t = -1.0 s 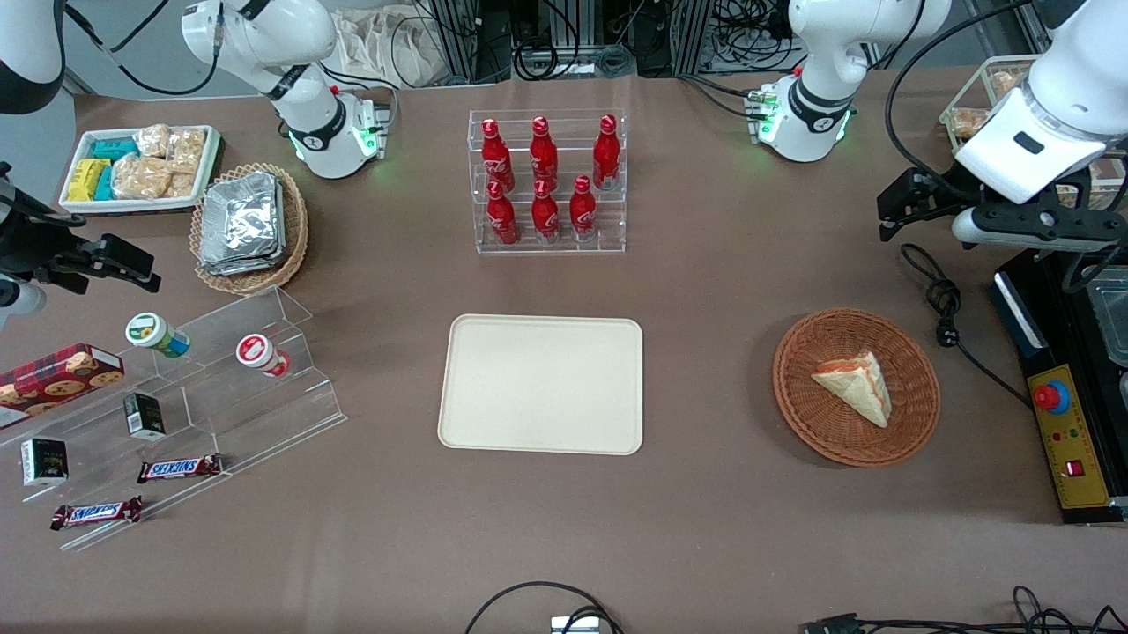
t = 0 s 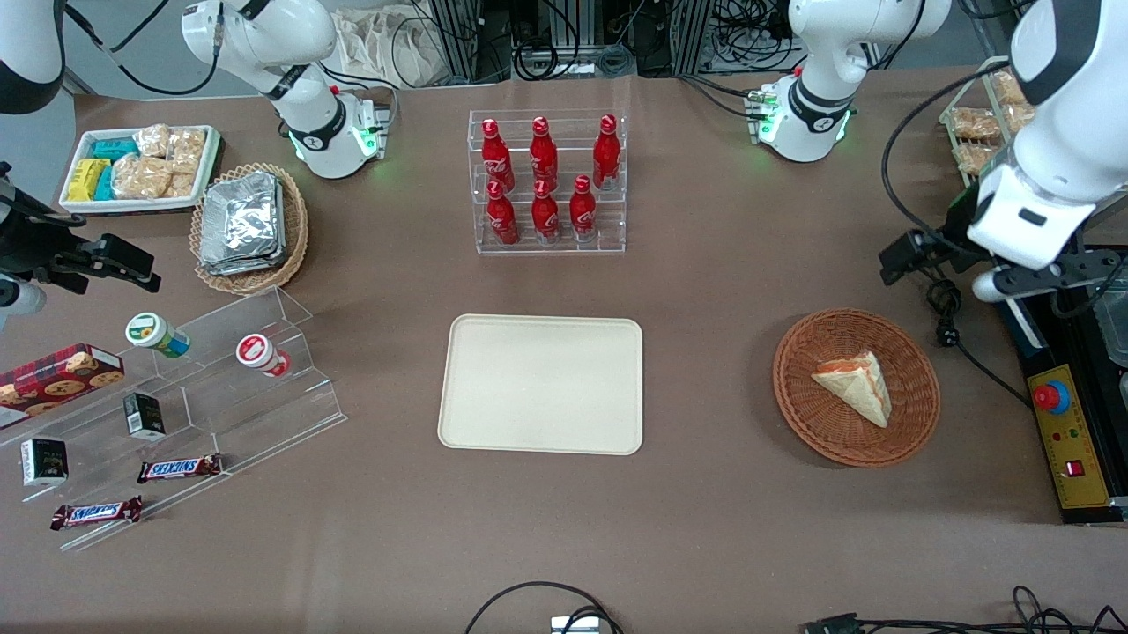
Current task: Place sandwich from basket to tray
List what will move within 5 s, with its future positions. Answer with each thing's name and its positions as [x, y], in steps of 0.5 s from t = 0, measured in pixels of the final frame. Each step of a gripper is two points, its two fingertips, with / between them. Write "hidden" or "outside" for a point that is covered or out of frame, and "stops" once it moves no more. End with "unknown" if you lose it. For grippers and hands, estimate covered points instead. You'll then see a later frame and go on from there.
triangular sandwich: [857, 384] [857, 384] [857, 387] [857, 388] [857, 389] [881, 376] [863, 369] [783, 375] [702, 380] [639, 387] [612, 393]
right gripper: [881, 257]/[885, 280] [876, 339]/[880, 353] [858, 372]/[866, 385] [856, 375]/[864, 387] [858, 375]/[865, 387] [885, 358]/[892, 372] [867, 350]/[875, 362] [782, 360]/[794, 368] [697, 371]/[713, 373] [632, 381]/[650, 381] [603, 391]/[622, 391]

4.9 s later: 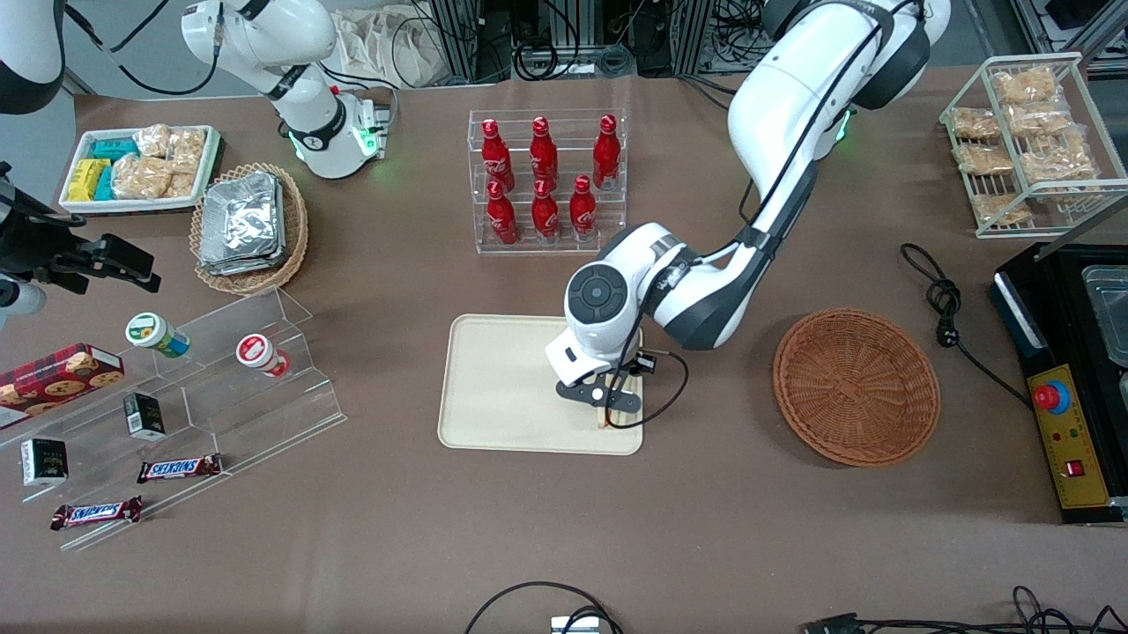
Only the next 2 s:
right gripper: [603, 391]/[622, 391] [602, 391]/[622, 391] [615, 387]/[635, 389] [705, 364]/[721, 375] [795, 340]/[807, 361]

